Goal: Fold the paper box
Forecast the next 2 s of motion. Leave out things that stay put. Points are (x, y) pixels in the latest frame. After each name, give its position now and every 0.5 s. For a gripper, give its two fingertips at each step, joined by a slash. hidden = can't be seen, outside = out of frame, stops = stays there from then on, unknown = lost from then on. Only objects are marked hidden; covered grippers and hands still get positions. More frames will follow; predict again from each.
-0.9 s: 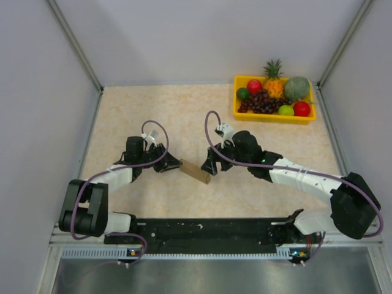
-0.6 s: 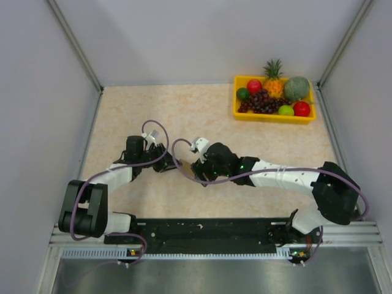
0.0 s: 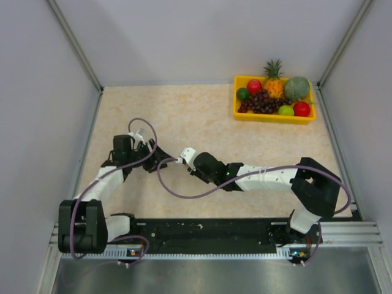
robot's left gripper: (167, 164)/(173, 159) (143, 160)/(150, 154) (146, 159)/(152, 154) (146, 158)/(152, 153) (148, 157)/(154, 152)
robot's right gripper: (200, 171)/(203, 167) (203, 136)/(204, 132) (198, 117)/(199, 112) (203, 124)/(205, 110) (217, 127)/(229, 114)

